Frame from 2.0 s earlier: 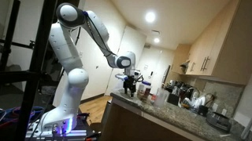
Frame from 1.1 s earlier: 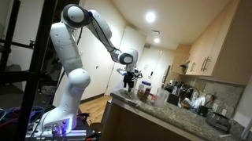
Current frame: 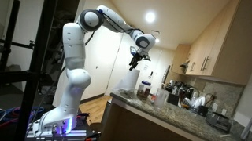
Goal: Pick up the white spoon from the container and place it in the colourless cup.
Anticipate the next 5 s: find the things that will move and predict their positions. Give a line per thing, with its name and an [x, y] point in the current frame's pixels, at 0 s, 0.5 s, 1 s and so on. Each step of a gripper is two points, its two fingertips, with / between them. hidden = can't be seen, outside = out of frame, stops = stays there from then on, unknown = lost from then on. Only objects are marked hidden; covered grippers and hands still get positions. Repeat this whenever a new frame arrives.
gripper: [130, 70]/[130, 66] [128, 70]/[128, 65] [133, 68]/[136, 64] [135, 70]/[139, 68] [141, 73]/[147, 71] [146, 78]/[151, 76] [146, 80]/[152, 79] [146, 78]/[153, 78] [146, 80]/[153, 79] [145, 84]/[152, 84] [148, 84]/[151, 84]

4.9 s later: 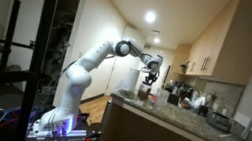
white spoon: [147, 83] [147, 82] [147, 82] [147, 82] [147, 82] [147, 82] [147, 82] [147, 82] [147, 82] [149, 82] [152, 80]
gripper: [147, 84]/[151, 84] [151, 85]/[151, 85] [149, 86]/[153, 85] [146, 79]/[153, 79] [145, 79]/[151, 79] [145, 79]/[151, 79] [146, 81]/[152, 81] [146, 82]/[153, 82] [147, 84]/[151, 84] [150, 84]/[151, 84] [152, 81]/[154, 81]

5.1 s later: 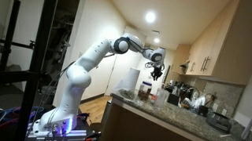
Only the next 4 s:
white spoon: [153, 80] [166, 74] [167, 74] [167, 74] [167, 74] [166, 77] [165, 80] [164, 82] [164, 84]
gripper: [155, 80]/[156, 80] [170, 75]/[172, 74] [171, 76]/[173, 75] [175, 74]/[176, 74] [173, 73]/[174, 73] [172, 75]/[173, 75] [170, 80]/[171, 80] [168, 81]/[169, 81] [167, 84]/[170, 83]

